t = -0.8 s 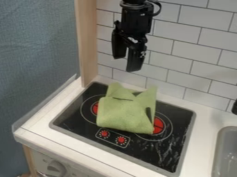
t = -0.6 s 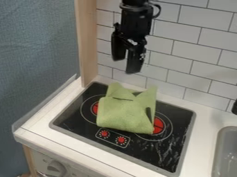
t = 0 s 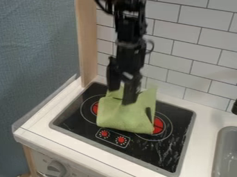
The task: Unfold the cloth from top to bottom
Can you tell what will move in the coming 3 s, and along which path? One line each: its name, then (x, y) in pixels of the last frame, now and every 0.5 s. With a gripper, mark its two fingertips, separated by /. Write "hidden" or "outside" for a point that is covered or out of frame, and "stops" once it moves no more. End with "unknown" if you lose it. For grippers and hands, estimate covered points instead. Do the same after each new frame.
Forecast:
green cloth: (127, 109) (127, 111) (128, 110) (132, 110) (139, 119) (142, 126) (143, 127)
robot gripper: (113, 90)/(128, 103) (105, 109)/(119, 124) (107, 118)/(123, 131) (114, 122)/(135, 134) (128, 137)/(156, 147) (136, 149)/(168, 157) (141, 127)/(174, 135)

